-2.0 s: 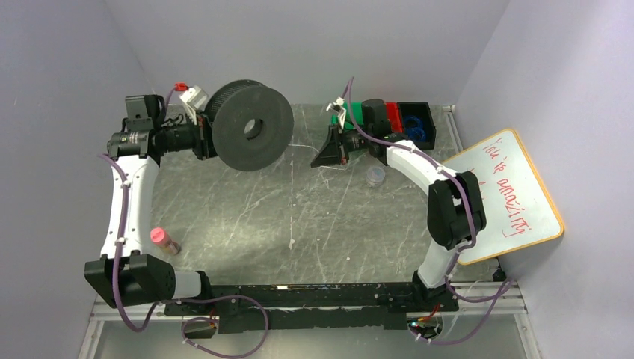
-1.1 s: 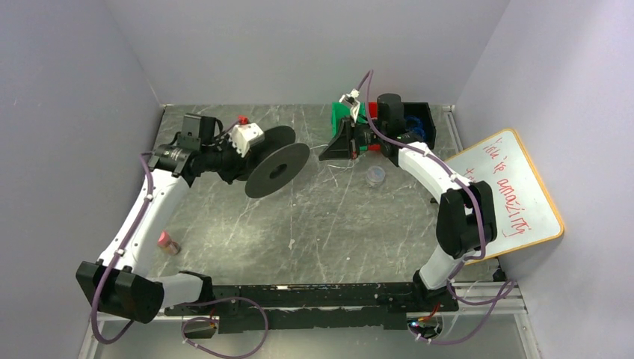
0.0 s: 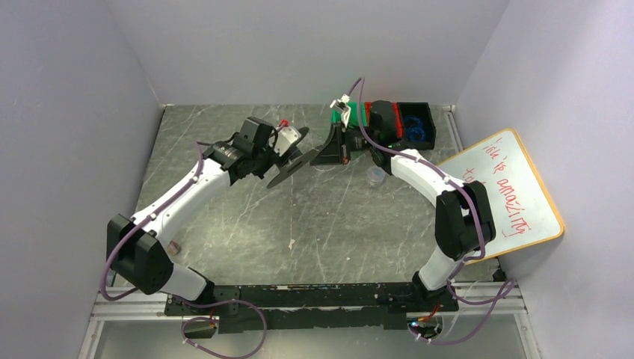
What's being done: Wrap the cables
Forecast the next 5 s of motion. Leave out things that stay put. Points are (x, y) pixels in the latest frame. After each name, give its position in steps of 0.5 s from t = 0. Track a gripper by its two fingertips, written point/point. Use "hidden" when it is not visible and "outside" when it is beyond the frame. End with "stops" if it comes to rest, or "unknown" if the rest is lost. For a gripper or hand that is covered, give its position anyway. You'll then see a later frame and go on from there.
black spool: (288, 158) (277, 155) (272, 146) (264, 136) (257, 121) (258, 120) (263, 135) (267, 150) (275, 163) (287, 172) (295, 171)
thin white cable: (315, 157) (302, 153) (292, 162) (279, 175) (276, 173) (293, 161) (302, 163) (310, 165) stops
robot's left gripper: (262, 163)/(262, 164) (254, 162)/(255, 162) (254, 157)/(254, 158) (248, 155)/(248, 155) (247, 145)/(247, 145) (249, 145)/(249, 145) (252, 157)/(252, 157) (247, 165)/(247, 165) (252, 173)/(252, 174) (261, 177)/(261, 177) (274, 172)/(274, 172)
robot's right gripper: (309, 164)/(309, 164) (302, 173)/(302, 172) (286, 188)/(286, 188) (276, 202)/(276, 202) (276, 203)/(276, 203) (291, 188)/(291, 188) (305, 173)/(305, 173) (311, 171)/(311, 171) (312, 170)/(312, 170) (316, 170)/(316, 170) (319, 163)/(319, 163)

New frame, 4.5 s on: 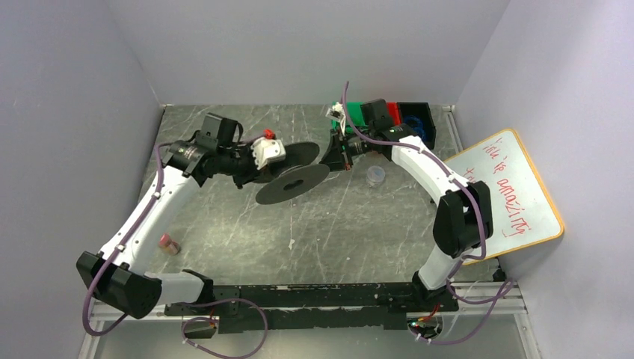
black spool: (288, 173) (296, 171) (303, 169) (310, 168) (312, 171) (313, 175) (312, 181) (310, 184) (298, 199) (306, 180) (313, 160)
thin white cable: (312, 168) (314, 166) (316, 165) (318, 165) (320, 167) (323, 171) (323, 176) (324, 178) (316, 189) (322, 176) (325, 168)
robot's left gripper: (262, 177)/(262, 177) (275, 172)/(275, 172) (281, 171)/(281, 171) (284, 170)/(284, 170) (284, 174)/(285, 174) (284, 177)/(284, 178) (283, 184)/(283, 185) (283, 183)/(283, 184) (271, 199)/(271, 200) (279, 177)/(279, 177) (285, 165)/(285, 166)
robot's right gripper: (316, 170)/(316, 170) (320, 163)/(320, 163) (322, 160)/(322, 160) (324, 157)/(324, 157) (326, 158)/(326, 158) (334, 165)/(334, 165) (335, 171)/(335, 171) (343, 169)/(343, 168) (337, 168)/(337, 164) (350, 157)/(353, 149) (356, 157)/(358, 149)

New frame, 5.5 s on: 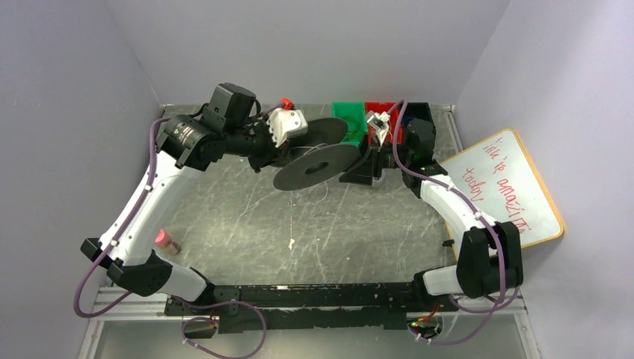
black spool: (312, 153) (312, 151) (311, 149) (310, 147) (309, 147) (306, 157) (306, 164) (309, 166) (311, 175) (310, 170) (309, 162)
thin white cable: (317, 173) (315, 166) (314, 161) (312, 160) (311, 158) (314, 157) (316, 158) (318, 161) (325, 162) (328, 158) (331, 153)
robot's left gripper: (283, 159)/(283, 159) (284, 157)/(284, 157) (283, 156)/(283, 156) (282, 155)/(282, 156) (281, 153)/(281, 154) (280, 165)/(280, 165) (277, 169)/(278, 169) (282, 171)/(282, 171) (286, 181)/(286, 181) (290, 182)/(290, 182) (289, 177)/(289, 177)
robot's right gripper: (339, 179)/(338, 170) (331, 189)/(329, 179) (325, 192)/(322, 183) (322, 193)/(319, 185) (320, 188)/(320, 188) (334, 159)/(334, 159) (342, 145)/(342, 145) (340, 147)/(340, 147) (339, 156)/(339, 156) (339, 157)/(339, 157) (341, 147)/(341, 147)

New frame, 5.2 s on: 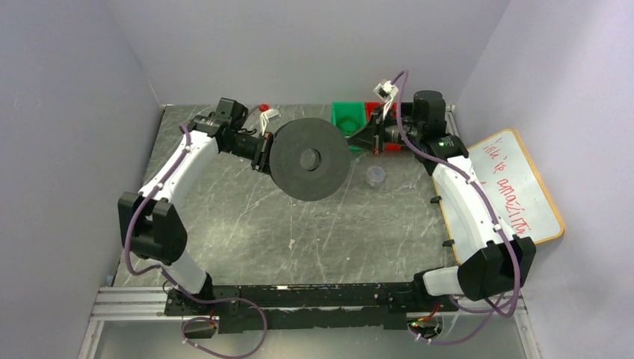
black spool: (309, 159) (310, 159) (311, 159) (311, 160) (310, 160) (310, 159) (310, 159) (309, 158) (302, 150) (294, 135) (292, 130)
robot's left gripper: (290, 177)/(290, 177) (292, 179)/(292, 179) (292, 180)/(292, 180) (292, 181)/(292, 181) (291, 180)/(292, 180) (291, 181)/(291, 181) (291, 179)/(291, 179) (292, 180)/(292, 180) (285, 171)/(285, 171) (278, 160)/(278, 160) (276, 153)/(277, 153)

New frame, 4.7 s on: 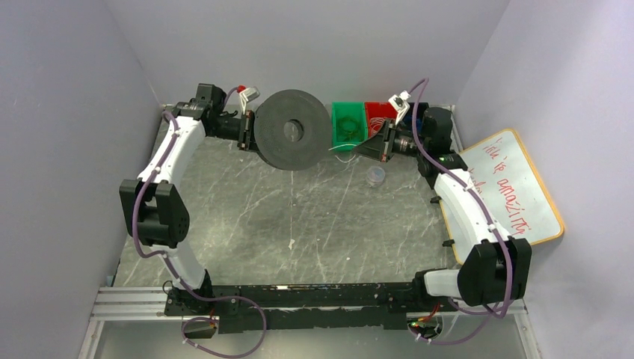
black spool: (293, 130) (291, 130) (290, 129) (297, 137) (301, 139) (301, 138) (301, 140) (302, 143) (305, 149) (308, 158) (318, 177)
thin white cable: (332, 148) (333, 148) (332, 149) (335, 151) (336, 152) (336, 152) (336, 153) (336, 157) (341, 163) (343, 168) (342, 174)
robot's left gripper: (276, 153)/(277, 153) (275, 153)/(275, 153) (274, 152)/(274, 152) (280, 157)/(280, 157) (282, 158)/(282, 158) (282, 158)/(283, 158) (283, 160)/(283, 160) (282, 162)/(283, 162) (288, 171)/(288, 171) (289, 176)/(289, 176) (298, 190)/(298, 190)
robot's right gripper: (352, 150)/(352, 150) (358, 147)/(358, 147) (357, 149)/(357, 149) (348, 146)/(348, 146) (343, 145)/(343, 145) (344, 148)/(344, 148) (345, 150)/(345, 150) (346, 152)/(346, 152) (349, 156)/(349, 156) (365, 142)/(365, 142) (364, 131)/(364, 131)

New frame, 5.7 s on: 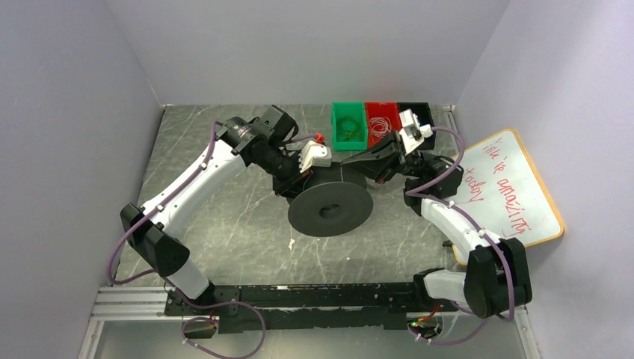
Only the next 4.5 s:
black spool: (330, 200) (331, 207) (329, 204) (327, 203) (325, 201) (318, 189) (299, 176) (289, 170) (287, 176) (287, 177)
thin white cable: (341, 181) (336, 192) (333, 194) (331, 194) (328, 194) (320, 186) (302, 181) (294, 181) (294, 187) (294, 187)
robot's left gripper: (303, 200)/(303, 200) (305, 210)/(305, 210) (303, 208)/(303, 208) (302, 208)/(302, 208) (302, 208)/(302, 208) (297, 194)/(297, 194) (279, 185)/(280, 185) (276, 189)/(276, 189) (269, 197)/(274, 193) (261, 199)/(271, 194)
robot's right gripper: (342, 163)/(342, 163) (340, 174)/(340, 174) (339, 179)/(339, 179) (340, 176)/(340, 176) (344, 176)/(343, 168) (357, 174)/(357, 143) (361, 146)/(374, 121) (359, 147)/(373, 124) (357, 148)/(370, 126) (356, 149)/(368, 127)

